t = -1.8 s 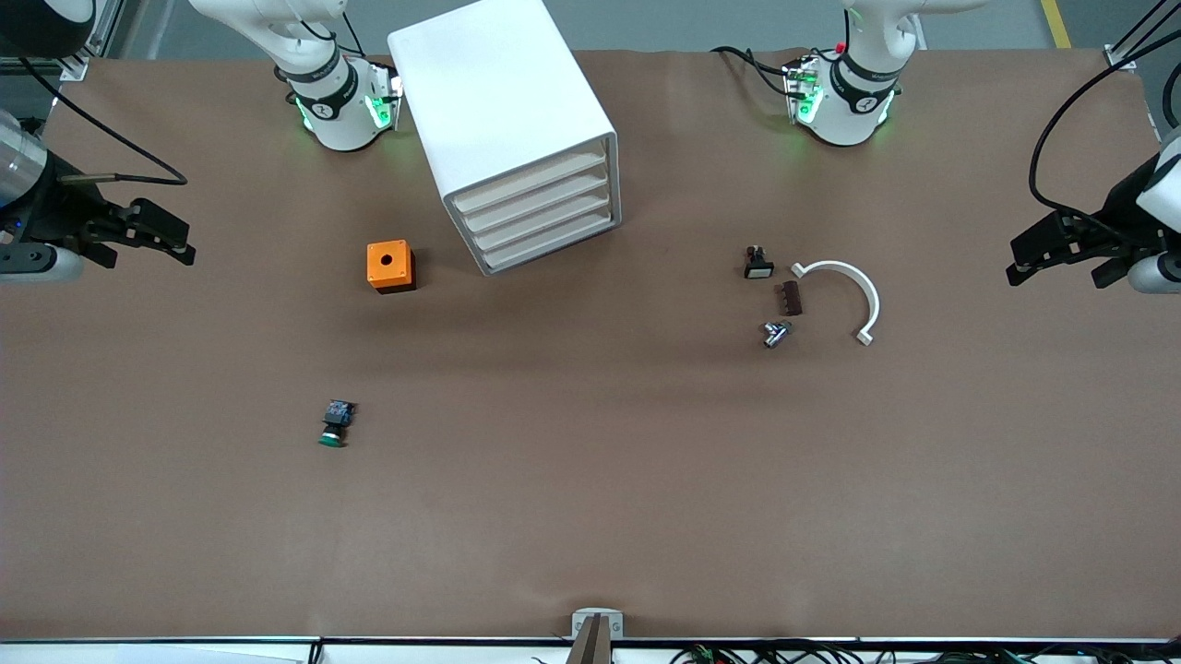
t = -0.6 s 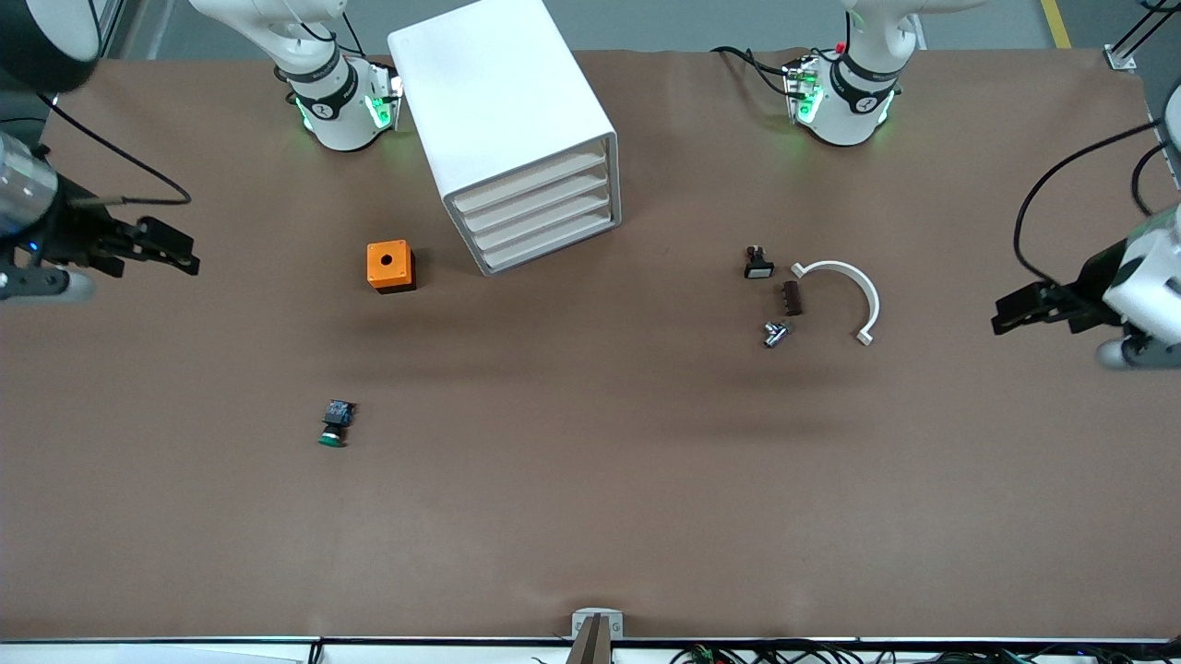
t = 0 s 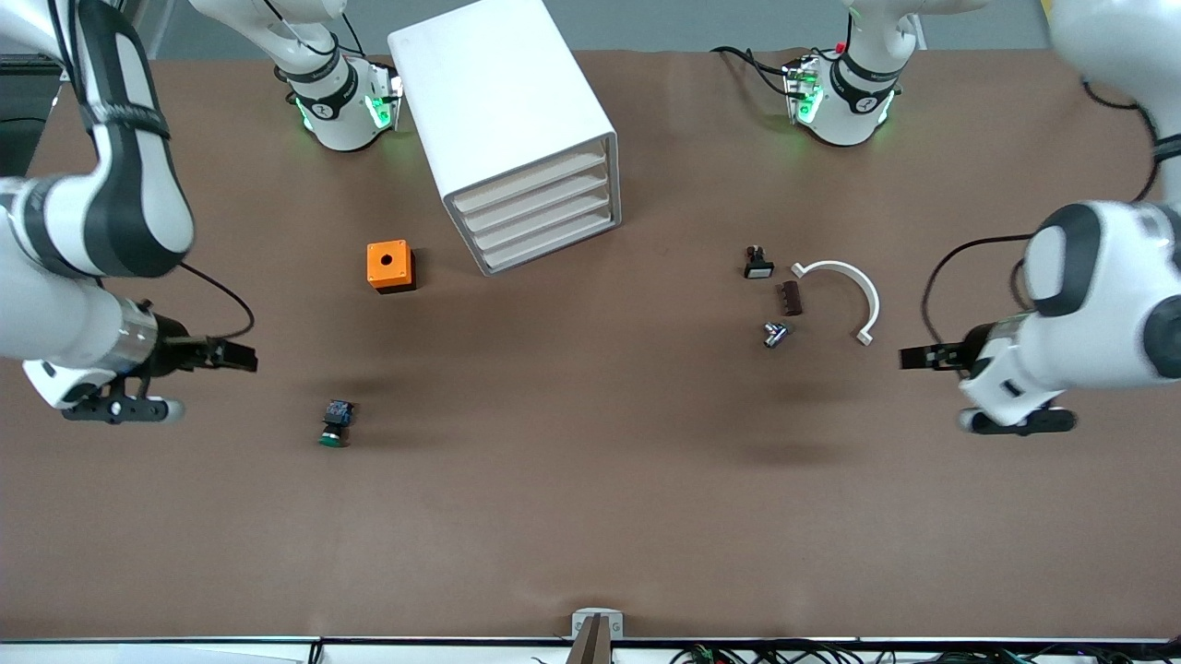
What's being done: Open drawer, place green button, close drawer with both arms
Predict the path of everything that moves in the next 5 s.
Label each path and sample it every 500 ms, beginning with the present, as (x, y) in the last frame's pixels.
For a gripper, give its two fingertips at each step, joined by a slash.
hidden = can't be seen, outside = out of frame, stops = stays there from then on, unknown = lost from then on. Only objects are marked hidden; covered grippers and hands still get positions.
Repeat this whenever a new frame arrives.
white drawer: (517, 192) (517, 192) (517, 192) (517, 192) (517, 192) (517, 192) (517, 192) (517, 192) (517, 192) (519, 195) (534, 214)
robot's left gripper: (904, 360)/(962, 358) (805, 357)/(859, 344) (726, 323)/(772, 295) (648, 308)/(671, 261) (596, 292)/(601, 250) (566, 258)/(564, 233) (561, 230)/(560, 211) (557, 210)/(555, 198) (559, 201)/(558, 196) (561, 206)/(560, 203) (573, 230)/(573, 227)
robot's right gripper: (195, 364)/(253, 364) (270, 396)/(321, 405) (304, 410)/(349, 423) (316, 405)/(359, 420) (323, 401)/(360, 414) (334, 406)/(353, 412) (333, 406)/(352, 413) (326, 408)/(345, 415) (316, 409)/(336, 416) stops

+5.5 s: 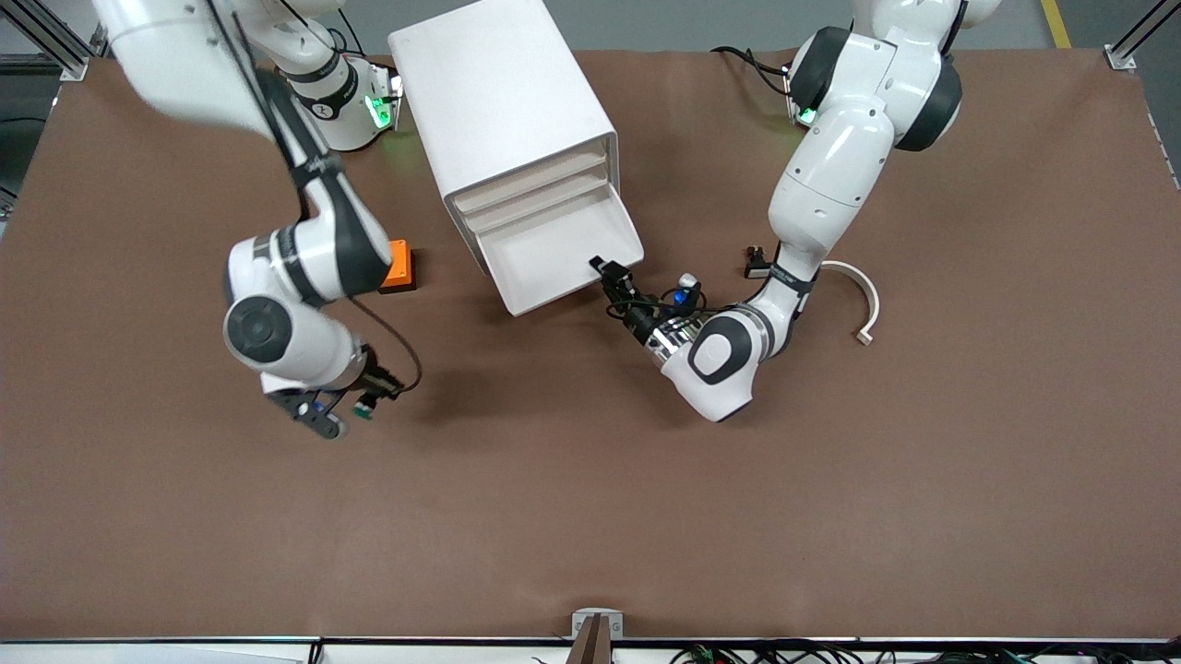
green push button: (369, 397) (448, 340) (526, 284) (566, 262) (578, 265) (578, 265) (578, 264) (578, 264) (578, 264) hidden hidden
robot's left gripper: (591, 260)/(590, 257) (600, 274)/(600, 271) (602, 289)/(606, 268) (600, 317)/(619, 278) (623, 354)/(651, 309) (637, 390)/(670, 351) (639, 410)/(679, 379) (616, 403)/(662, 379) (586, 379)/(632, 358) (562, 341)/(607, 323) (546, 314)/(590, 296)
robot's right gripper: (376, 371)/(395, 383) (466, 297)/(483, 313) (536, 264)/(550, 280) (575, 244)/(586, 260) (587, 247)/(598, 266) (575, 240)/(602, 278) (458, 279)/(502, 313) (256, 297)/(316, 314) (139, 302)/(203, 306) (111, 290)/(178, 294) (105, 293)/(174, 296)

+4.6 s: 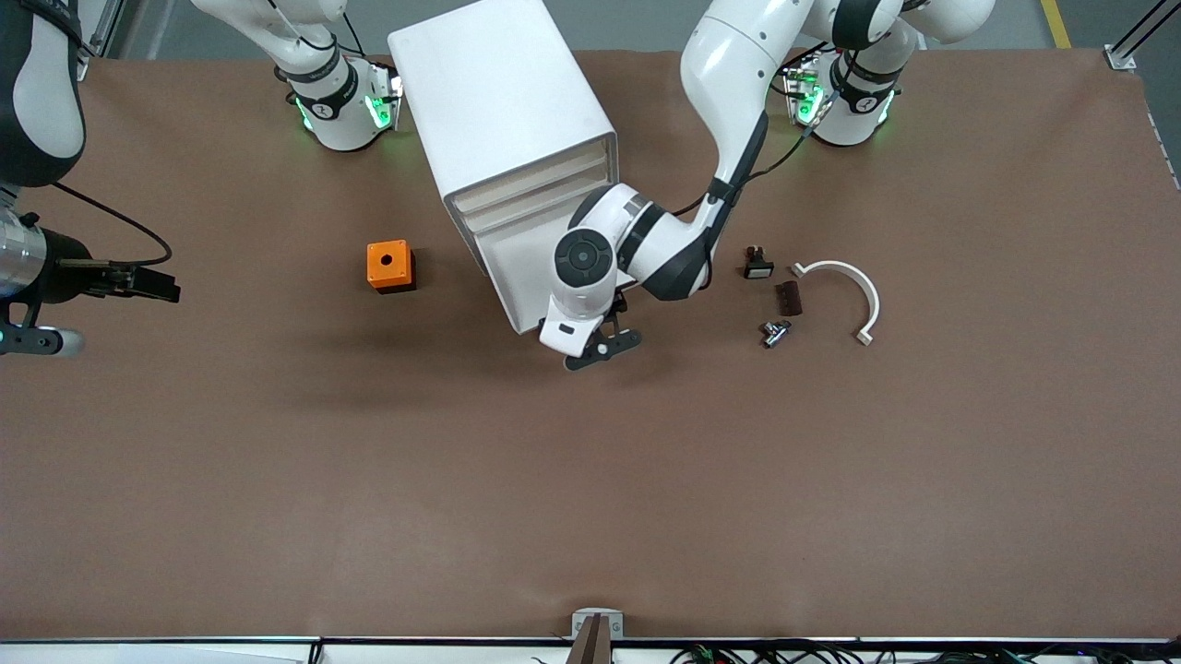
white drawer: (555, 249) (541, 227) (526, 205) (518, 193) stops
robot's left gripper: (557, 333)/(602, 316) (541, 305)/(585, 288) (528, 284)/(570, 264) (519, 267)/(560, 244) (511, 254)/(549, 229) (511, 258)/(549, 233) (537, 313)/(580, 279) (717, 260)/(781, 243) (920, 234)/(988, 231) (973, 230)/(1043, 230) (960, 251)/(1027, 252)
robot's right gripper: (109, 291)/(176, 295) (103, 294)/(172, 297) (140, 292)/(211, 289) (146, 292)/(218, 288) (128, 292)/(199, 291) (105, 284)/(180, 283) (113, 269)/(188, 268) (121, 257)/(194, 255) (132, 256)/(206, 252) (116, 253)/(191, 250) (121, 251)/(196, 249)

